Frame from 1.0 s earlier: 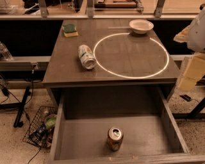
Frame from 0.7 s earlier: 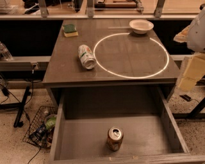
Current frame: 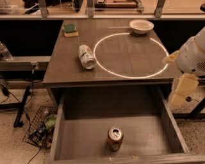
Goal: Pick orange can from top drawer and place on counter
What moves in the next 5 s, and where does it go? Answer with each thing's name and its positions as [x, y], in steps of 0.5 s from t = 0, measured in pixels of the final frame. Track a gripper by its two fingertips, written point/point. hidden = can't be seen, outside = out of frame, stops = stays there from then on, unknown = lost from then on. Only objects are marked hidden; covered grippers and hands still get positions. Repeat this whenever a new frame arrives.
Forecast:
orange can: [115, 139] [115, 139] [115, 139] [115, 139] [115, 139] [115, 139] [115, 139] [114, 138] [110, 137] [112, 126] [116, 116]
robot gripper: [163, 61]/[170, 107] [153, 78]/[162, 122] [145, 93]/[155, 136] [136, 99]/[143, 140] [128, 106]/[130, 144] [121, 111]/[121, 148] [118, 114]/[117, 150] [112, 121]/[110, 146] [108, 125]/[105, 142] [111, 113]/[108, 130] [115, 102]/[111, 120]

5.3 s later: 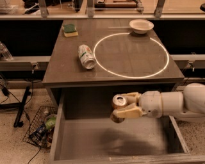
orange can: [119, 109] [132, 84] [146, 60] [138, 31] [129, 14] [128, 17] [126, 23] [123, 31] [121, 35] [121, 36] [121, 37]
robot gripper: [118, 95]/[114, 113] [134, 71]/[127, 89] [151, 47]/[141, 66] [141, 18]/[133, 35] [131, 3]/[123, 17] [129, 6]/[122, 18] [127, 13]/[120, 23] [124, 23]/[117, 31] [122, 27]/[115, 35] [125, 25]/[117, 36] [134, 17]/[122, 36]

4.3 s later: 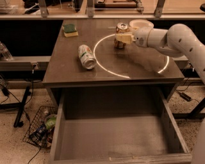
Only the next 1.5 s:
robot gripper: [122, 28]/[115, 37] [131, 20]/[120, 36] [140, 11]/[126, 36] [146, 6]/[129, 36]

